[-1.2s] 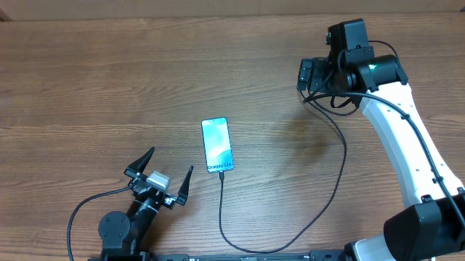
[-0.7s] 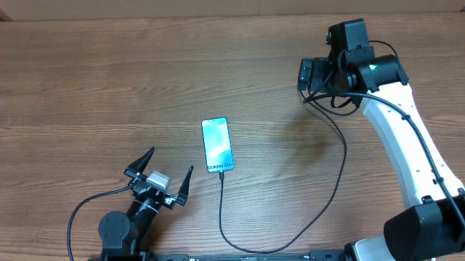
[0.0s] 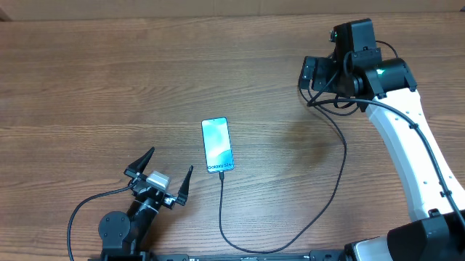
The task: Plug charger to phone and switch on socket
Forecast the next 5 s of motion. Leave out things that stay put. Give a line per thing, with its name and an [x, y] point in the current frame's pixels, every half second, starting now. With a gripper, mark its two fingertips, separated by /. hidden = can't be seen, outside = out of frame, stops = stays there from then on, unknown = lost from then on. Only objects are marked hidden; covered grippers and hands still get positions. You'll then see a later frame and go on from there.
robot's right gripper: [305, 75]/[343, 80] [305, 74]/[344, 79] [315, 93]/[355, 98] [320, 130]/[359, 135] [323, 155]/[362, 159] [325, 144]/[363, 148] [332, 120]/[369, 121] [320, 142]/[354, 140] [318, 150]/[351, 145] stops

